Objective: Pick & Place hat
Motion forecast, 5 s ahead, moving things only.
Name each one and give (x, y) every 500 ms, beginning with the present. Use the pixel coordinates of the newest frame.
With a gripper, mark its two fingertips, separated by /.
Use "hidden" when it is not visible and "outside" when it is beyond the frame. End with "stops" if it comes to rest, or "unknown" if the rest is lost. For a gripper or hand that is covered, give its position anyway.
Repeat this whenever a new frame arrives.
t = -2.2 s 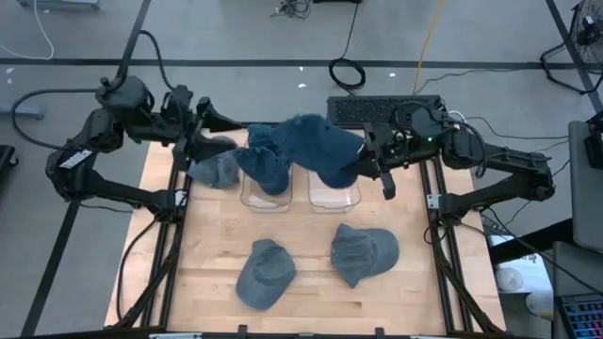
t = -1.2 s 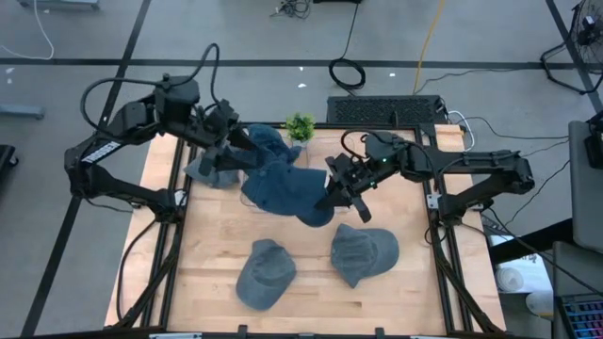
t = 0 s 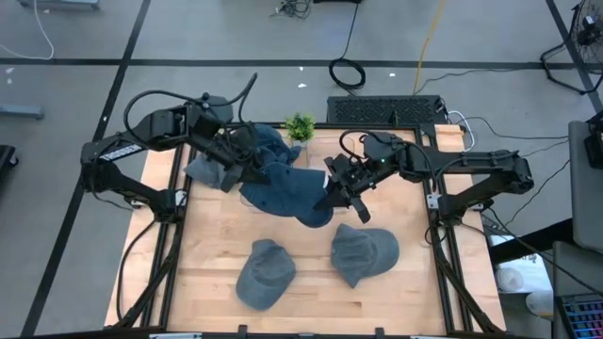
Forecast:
dark blue cap: (287, 193) (270, 181) (252, 170) (238, 169) (225, 171) (217, 173) (233, 174) (252, 175) (262, 178) (267, 184) (269, 185)
robot's left gripper: (271, 178)/(270, 181) (270, 178)/(269, 179) (240, 161)/(240, 163) (206, 164)/(206, 165) (193, 168)/(193, 170) (207, 165)/(207, 167) (222, 160)/(222, 161) (242, 164)/(241, 166) (253, 170)/(252, 172) (263, 179)/(262, 181) (262, 174)/(263, 180)
robot's right gripper: (313, 207)/(313, 207) (314, 208)/(313, 207) (315, 183)/(314, 175) (333, 160)/(333, 151) (344, 154)/(344, 146) (344, 154)/(344, 146) (349, 155)/(348, 146) stops

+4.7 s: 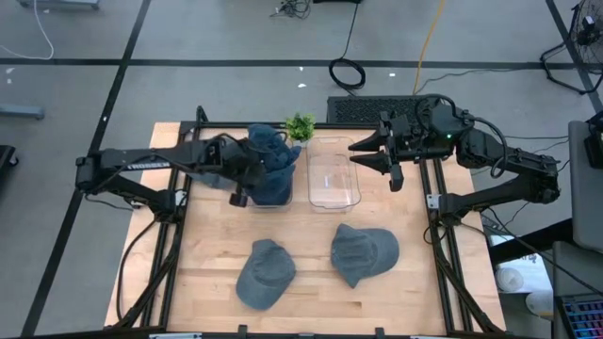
robot's left gripper: (263, 182)/(263, 183) (261, 171)/(263, 183) (255, 169)/(260, 190) (246, 166)/(249, 185) (239, 163)/(244, 184) (220, 138)/(220, 161) (180, 121)/(187, 139) (156, 120)/(174, 135) (158, 114)/(183, 128) (167, 128)/(192, 141) (176, 140)/(200, 148)
robot's right gripper: (350, 158)/(349, 150) (349, 158)/(348, 149) (348, 155)/(347, 146) (347, 146)/(351, 130) (347, 145)/(352, 124) (347, 145)/(352, 124) (347, 145)/(352, 123) (347, 145)/(352, 123) (347, 157)/(348, 135) (347, 162)/(347, 138) (348, 166)/(348, 143)

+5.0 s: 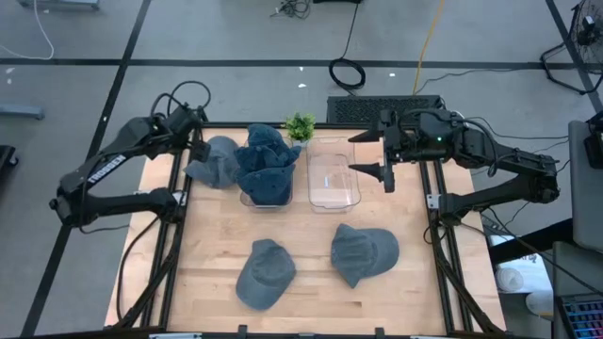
gray cap: (215, 163) (215, 163) (215, 163) (215, 163) (216, 164) (217, 159) (204, 130) (202, 99) (211, 100) (220, 101) (230, 103)
robot's left gripper: (176, 140)/(200, 148) (180, 151)/(202, 158) (186, 156)/(207, 163) (190, 162)/(212, 166) (197, 168)/(207, 171) (202, 167)/(202, 167) (186, 136)/(187, 136) (176, 105)/(176, 105) (175, 101)/(175, 101) (186, 93)/(186, 94) (206, 83)/(206, 83)
robot's right gripper: (348, 166)/(348, 143) (348, 165)/(348, 142) (348, 165)/(348, 142) (348, 165)/(348, 141) (348, 165)/(348, 142) (348, 163)/(348, 143) (347, 156)/(349, 136) (347, 147)/(351, 129) (346, 139)/(352, 119) (346, 124)/(353, 104) (323, 125)/(331, 108)

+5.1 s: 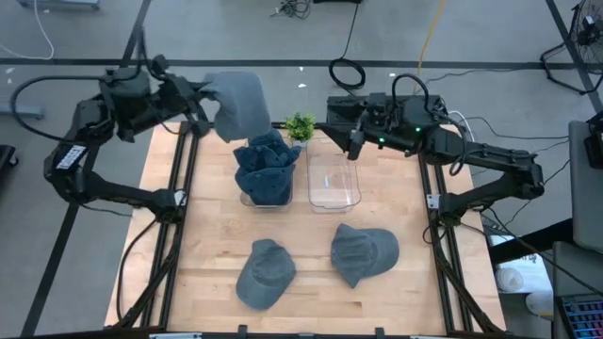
gray cap: (239, 106) (275, 113) (292, 133) (299, 150) (304, 161) (301, 153) (305, 143) (320, 127) (335, 116) (341, 119) (335, 133)
robot's left gripper: (214, 85)/(214, 85) (252, 90)/(252, 90) (276, 109)/(276, 110) (286, 133)/(286, 133) (290, 138)/(290, 138) (289, 132)/(289, 134) (286, 128)/(287, 133) (265, 112)/(274, 135) (244, 106)/(255, 134) (234, 98)/(243, 125) (246, 100)/(253, 128)
robot's right gripper: (320, 125)/(327, 107) (318, 142)/(320, 120) (321, 134)/(319, 122) (317, 142)/(318, 141) (317, 145)/(318, 145) (318, 147)/(318, 147) (321, 144)/(321, 144) (338, 131)/(338, 131) (369, 123)/(369, 123) (389, 126)/(389, 126) (374, 138)/(374, 138)

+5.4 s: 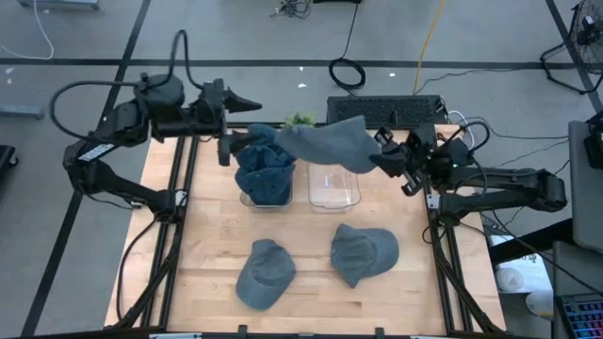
gray cap: (331, 145) (316, 157) (316, 156) (316, 156) (316, 157) (283, 169) (252, 174) (264, 170) (278, 185) (286, 191) (290, 198)
robot's left gripper: (262, 107)/(266, 133) (284, 129)/(282, 154) (283, 134)/(282, 154) (283, 143)/(283, 146) (283, 145)/(282, 146) (274, 165)/(274, 165) (247, 151)/(246, 151) (251, 164)/(251, 164) (272, 183)/(272, 183) (282, 189)/(282, 189) (286, 191)/(286, 191)
robot's right gripper: (369, 154)/(369, 154) (353, 163)/(353, 163) (354, 163)/(354, 163) (354, 163)/(354, 163) (354, 163)/(354, 163) (356, 171)/(350, 162) (370, 150)/(367, 136) (349, 144)/(348, 126) (325, 168)/(322, 149) (303, 186)/(300, 168) (297, 199)/(293, 181)

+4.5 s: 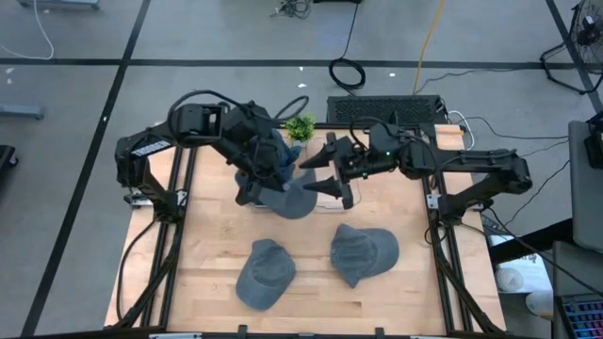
gray cap: (286, 191) (290, 198) (294, 205) (307, 204) (335, 191) (341, 183) (339, 172) (336, 157) (332, 150) (327, 152) (326, 152)
robot's left gripper: (282, 189)/(282, 189) (286, 191)/(286, 191) (286, 193)/(286, 193) (284, 189)/(283, 192) (260, 142)/(257, 161) (237, 119)/(236, 145) (235, 114)/(236, 140) (234, 112)/(236, 139) (233, 109)/(237, 134) stops
robot's right gripper: (303, 186)/(300, 168) (297, 199)/(293, 181) (297, 201)/(294, 191) (304, 196)/(304, 196) (340, 184)/(340, 184) (346, 192)/(346, 192) (343, 161)/(343, 161) (335, 143)/(335, 143) (333, 132)/(333, 132) (320, 135)/(320, 135) (324, 131)/(324, 128)

